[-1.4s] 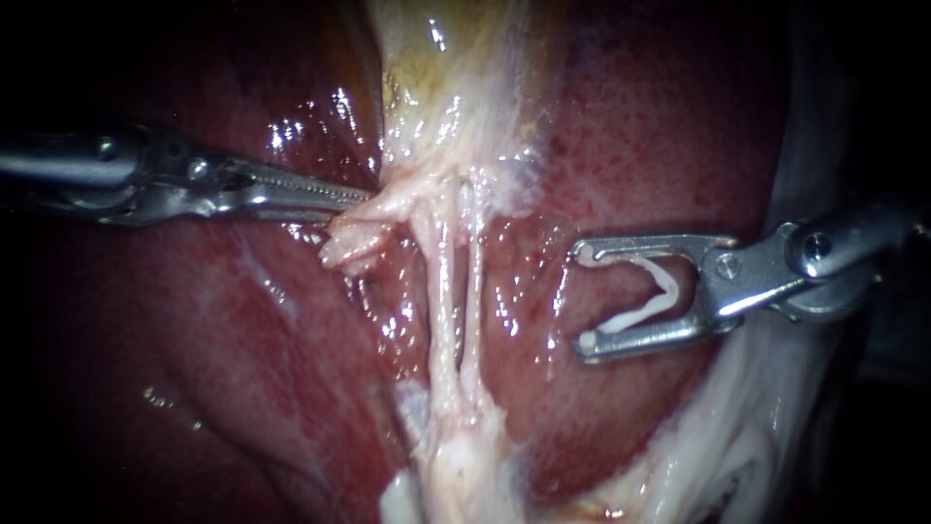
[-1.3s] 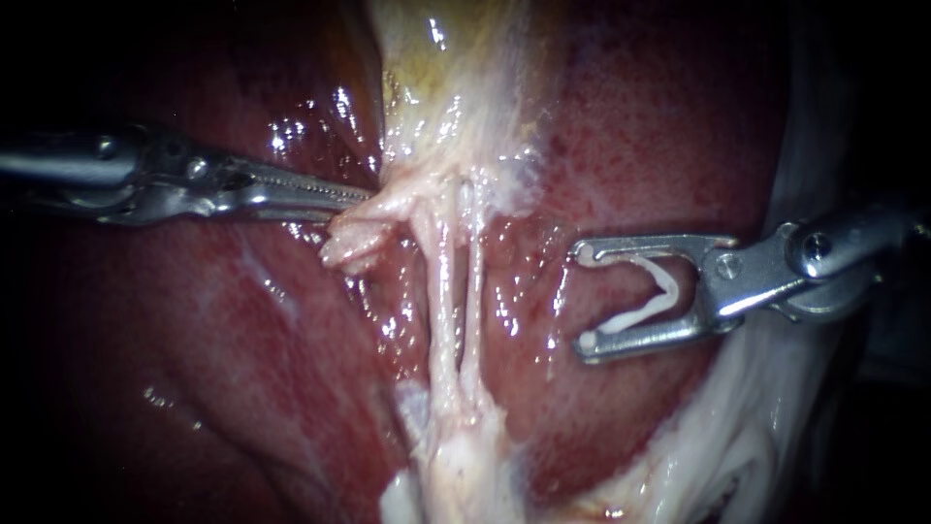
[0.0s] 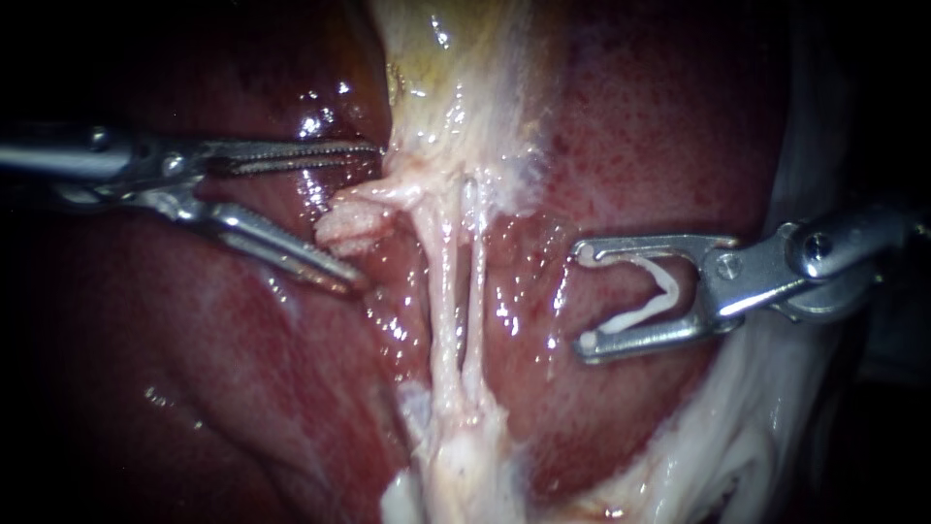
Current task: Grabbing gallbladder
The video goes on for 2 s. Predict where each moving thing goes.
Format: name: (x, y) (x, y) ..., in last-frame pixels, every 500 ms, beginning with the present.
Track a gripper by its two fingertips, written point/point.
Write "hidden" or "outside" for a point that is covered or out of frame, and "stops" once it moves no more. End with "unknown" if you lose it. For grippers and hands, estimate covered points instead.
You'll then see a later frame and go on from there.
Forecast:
yellowish gallbladder: (457, 100) (459, 99) (461, 98) (460, 96) (441, 84)
left gripper: (381, 148)/(364, 285) (389, 168)/(377, 259) (384, 194)/(380, 224) (375, 204)/(374, 214) (307, 131)/(305, 143)

